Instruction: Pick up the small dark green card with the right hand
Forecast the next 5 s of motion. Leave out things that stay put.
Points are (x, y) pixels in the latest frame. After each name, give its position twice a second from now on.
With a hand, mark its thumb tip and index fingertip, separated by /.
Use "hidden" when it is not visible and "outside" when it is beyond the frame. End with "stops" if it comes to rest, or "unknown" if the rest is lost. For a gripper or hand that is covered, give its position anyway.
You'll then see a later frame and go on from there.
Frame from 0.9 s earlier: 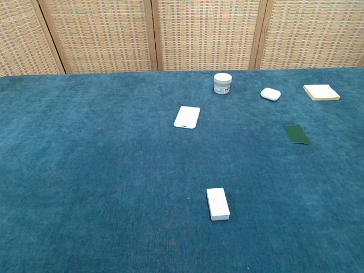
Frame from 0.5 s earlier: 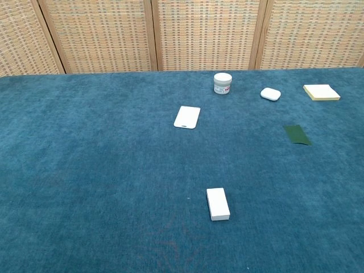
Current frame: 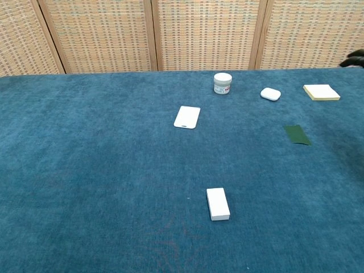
right robot hand: (363, 115)/(340, 65) (321, 138)/(293, 92) (312, 147)/(284, 103) (306, 146)/(277, 103) (299, 128)/(275, 87) (291, 119)/(270, 77) (295, 134)/(278, 105) (296, 139)/(285, 118) (296, 139)/(287, 120) (296, 137)/(292, 126) (297, 133)/(295, 127)

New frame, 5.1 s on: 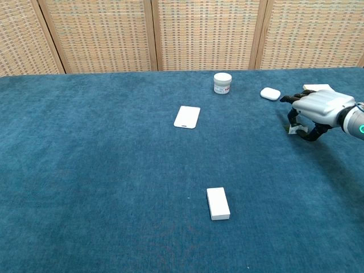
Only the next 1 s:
small dark green card: (296, 129) (296, 127) (298, 91)
right robot hand: (297, 131)/(295, 126) (296, 126)/(293, 123) (300, 84)/(297, 79)

